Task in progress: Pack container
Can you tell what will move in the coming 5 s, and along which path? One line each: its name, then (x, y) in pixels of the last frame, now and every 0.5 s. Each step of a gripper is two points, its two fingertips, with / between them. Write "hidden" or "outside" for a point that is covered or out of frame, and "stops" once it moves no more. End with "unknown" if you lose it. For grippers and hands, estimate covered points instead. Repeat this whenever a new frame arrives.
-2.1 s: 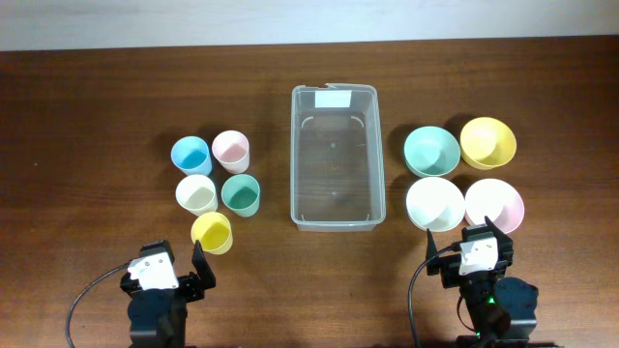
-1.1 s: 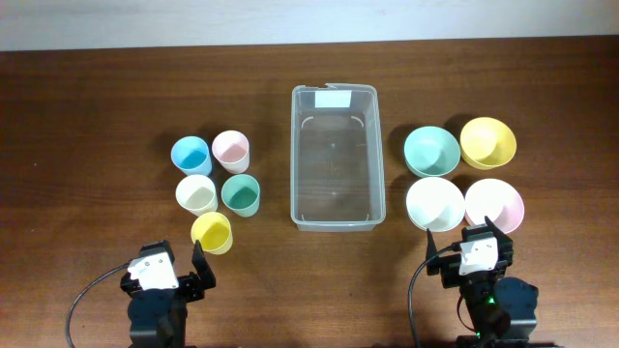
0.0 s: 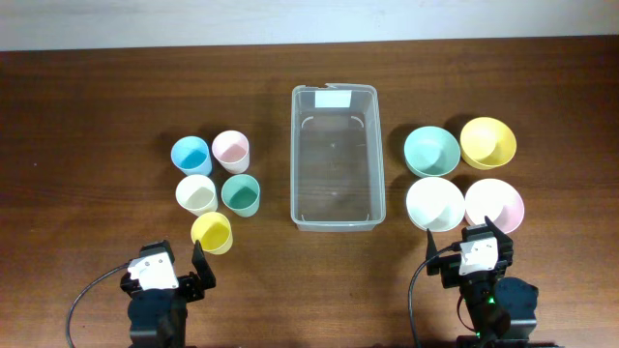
pink bowl: (494, 206) (494, 206) (494, 206) (494, 206) (494, 206) (494, 206) (497, 201) (499, 189) (451, 121) (333, 118) (324, 127)
robot's right gripper: (430, 230)/(480, 219) (423, 232)/(473, 218) (393, 247)/(433, 216) (443, 197)/(493, 193) (506, 150)/(550, 174) (511, 193)/(533, 226) (511, 207)/(515, 214) (515, 214)/(515, 214) (459, 129)/(459, 129) (353, 123)/(353, 123) (341, 109)/(358, 114)

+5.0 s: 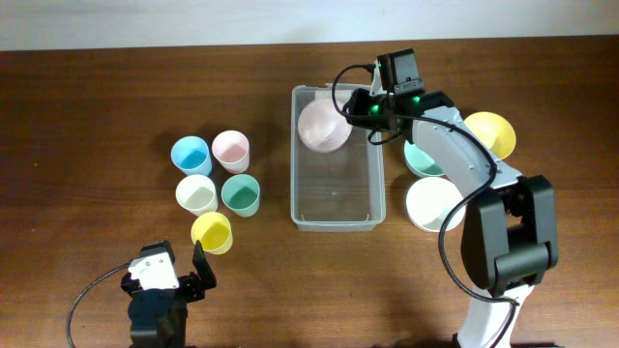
yellow bowl: (487, 137) (487, 137) (487, 137) (485, 139) (488, 129) (478, 85) (351, 111) (325, 135) stops
robot's right gripper: (343, 110)/(357, 113) (383, 94)/(404, 102) (517, 123)/(541, 144) (494, 150)/(511, 166) (500, 156)/(500, 156) (500, 92)/(500, 92) (366, 118)/(366, 118) (334, 125)/(349, 126) (444, 89)/(470, 98) (447, 150)/(468, 161) (447, 163)/(452, 166)

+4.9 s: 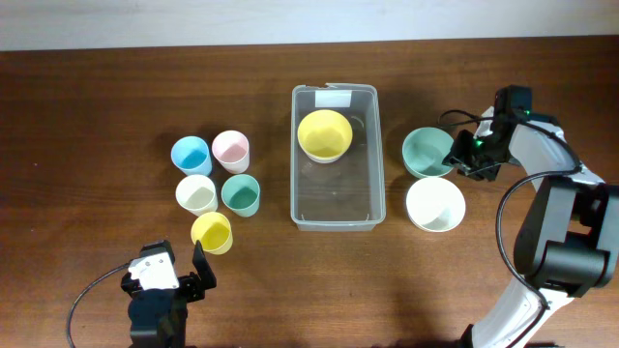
pink bowl: (326, 137) (326, 137) (326, 137) (325, 138) (324, 139) (323, 139) (324, 144) (325, 148) (326, 149) (327, 150) (334, 151)
yellow bowl: (325, 135) (325, 135) (325, 135) (324, 136) (323, 137) (323, 137) (324, 142) (325, 145) (326, 146) (327, 147) (334, 148)
green bowl: (429, 153) (426, 121) (348, 114) (329, 121) (325, 132) (323, 136) (324, 140) (325, 142) (326, 143) (327, 144) (334, 145)
robot's right gripper: (444, 162)/(455, 169) (443, 135)/(443, 135) (368, 106)/(368, 106) (346, 131)/(349, 131) (352, 113)/(357, 113) (327, 132)/(337, 131) (324, 150)/(326, 150) (319, 144)/(327, 142) (301, 158)/(313, 152) (309, 161)/(313, 159) (319, 156)/(328, 151)

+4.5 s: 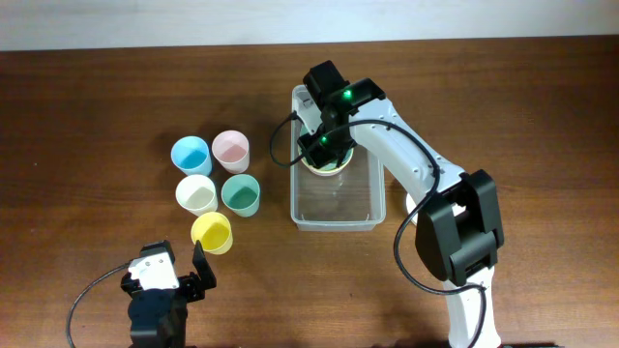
pink bowl: (327, 150) (334, 151) (340, 152) (347, 152) (348, 152) (348, 152) (348, 153) stops
yellow bowl: (327, 147) (334, 148) (340, 149) (347, 149) (348, 150) (348, 150) (348, 151) stops
green bowl: (327, 144) (334, 145) (340, 146) (347, 145) (341, 136) (341, 136) (346, 146) stops
robot's right gripper: (309, 161)/(313, 159) (319, 156)/(328, 151) (320, 156)/(320, 156) (326, 157)/(326, 157) (320, 148)/(320, 148) (319, 142)/(319, 142) (324, 154)/(333, 149) (327, 150)/(327, 150) (321, 163)/(321, 163) (335, 166)/(338, 164) (355, 182)/(358, 181)

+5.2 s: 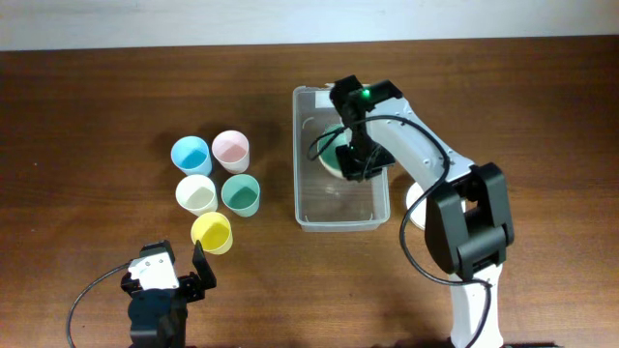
pink bowl: (343, 155) (339, 140) (338, 134) stops
yellow bowl: (343, 153) (339, 138) (338, 131) stops
green bowl: (343, 149) (339, 134) (338, 128) stops
white bowl: (435, 204) (435, 204) (435, 204) (435, 204) (435, 204) (431, 201) (433, 182) (385, 138) (341, 113) (335, 124) (337, 127)
robot's right gripper: (358, 178)/(362, 177) (351, 162)/(352, 161) (381, 117)/(409, 114) (471, 149)/(501, 161) (446, 205)/(461, 213) (447, 205)/(453, 208) (449, 204)/(449, 204) (419, 112)/(419, 112) (359, 111)/(359, 111) (346, 116)/(365, 117) (353, 120)/(374, 122)

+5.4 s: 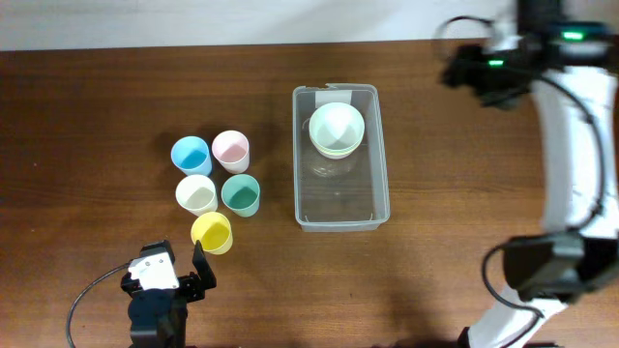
blue cup: (192, 157) (192, 157) (192, 157) (192, 157) (192, 157) (187, 155) (178, 145) (241, 115) (344, 154) (360, 168) (360, 162)
robot's left gripper: (149, 256)/(198, 244) (160, 247)/(209, 239) (151, 221)/(204, 215) (158, 153)/(209, 147) (141, 167)/(186, 151) (163, 174)/(182, 165) (162, 154)/(162, 153) (232, 98)/(233, 98) (342, 154)/(343, 155) (348, 157)/(349, 158) (330, 162)/(342, 171)
robot's right gripper: (447, 78)/(480, 93) (488, 76)/(530, 104) stops

